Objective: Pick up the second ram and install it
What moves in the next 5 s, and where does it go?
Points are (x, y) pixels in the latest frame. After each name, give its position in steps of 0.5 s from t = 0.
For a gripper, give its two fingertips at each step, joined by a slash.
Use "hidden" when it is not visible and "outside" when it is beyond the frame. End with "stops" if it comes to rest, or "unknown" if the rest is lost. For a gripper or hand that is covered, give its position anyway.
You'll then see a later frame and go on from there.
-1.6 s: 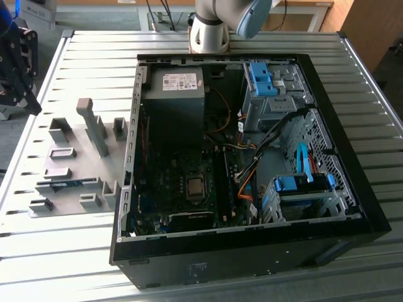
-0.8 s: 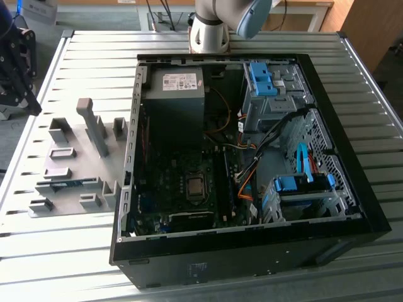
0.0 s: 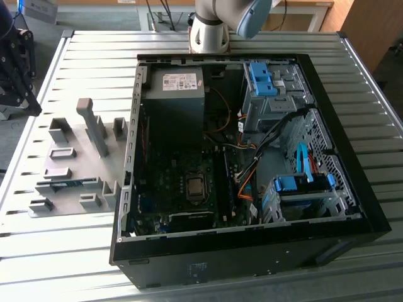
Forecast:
black robot gripper: (37, 115)/(39, 112) (36, 117)/(39, 113) (36, 118)/(38, 115) (35, 119)/(38, 116) (35, 121)/(37, 117) (34, 123)/(38, 117) (34, 126)/(39, 118) (34, 128)/(40, 118) (34, 130)/(40, 118) stops

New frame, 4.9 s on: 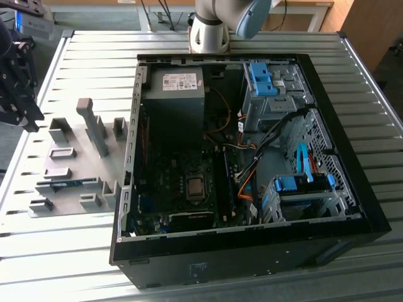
black robot gripper: (35, 131)/(41, 120) (36, 132)/(41, 120) (36, 132)/(42, 120) (36, 133)/(42, 121) (37, 133)/(42, 121) (37, 134)/(43, 122) (37, 135)/(43, 123) (38, 136)/(43, 124) (38, 137)/(44, 125) (39, 139)/(44, 127) (40, 142)/(46, 130)

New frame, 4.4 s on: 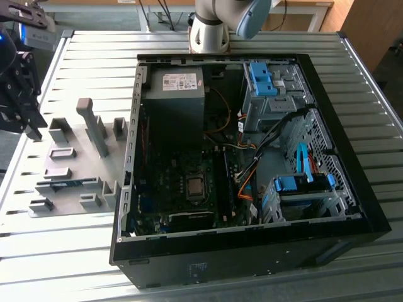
black robot gripper: (38, 138)/(44, 126) (40, 141)/(45, 129) (41, 144)/(47, 132) (41, 145)/(47, 133) (42, 147)/(48, 134) (42, 148)/(49, 135) (43, 152)/(50, 136) (45, 155)/(52, 140) (47, 160)/(53, 144) (49, 164)/(55, 148) (50, 167)/(56, 151)

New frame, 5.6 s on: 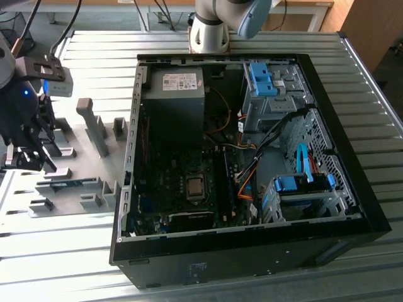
black robot gripper: (52, 172)/(58, 156) (53, 174)/(59, 158) (54, 176)/(59, 160) (54, 177)/(60, 162) (55, 179)/(60, 164) (56, 181)/(62, 166) (57, 183)/(62, 167) (57, 183)/(62, 167) (58, 184)/(63, 169) (60, 186)/(65, 170) (61, 187)/(66, 173)

